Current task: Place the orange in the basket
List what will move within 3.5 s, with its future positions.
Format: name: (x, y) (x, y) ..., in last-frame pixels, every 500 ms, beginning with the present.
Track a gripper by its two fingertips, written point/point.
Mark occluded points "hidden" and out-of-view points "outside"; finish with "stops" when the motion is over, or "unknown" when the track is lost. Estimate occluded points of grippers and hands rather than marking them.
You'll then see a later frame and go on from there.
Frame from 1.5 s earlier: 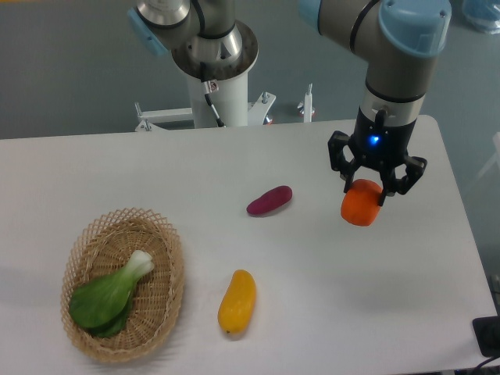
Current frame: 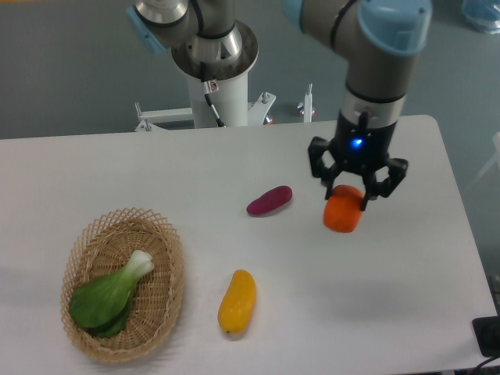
orange: (343, 209) (261, 245) (179, 281) (130, 307) (133, 316) (138, 315) (145, 306) (149, 299)
gripper: (365, 203)/(333, 194) (271, 242)/(239, 236) (181, 283)/(151, 275) (146, 305)/(117, 297) (143, 313)/(114, 305) (155, 317)/(110, 304) (171, 314)/(122, 301) (207, 295)/(158, 282)

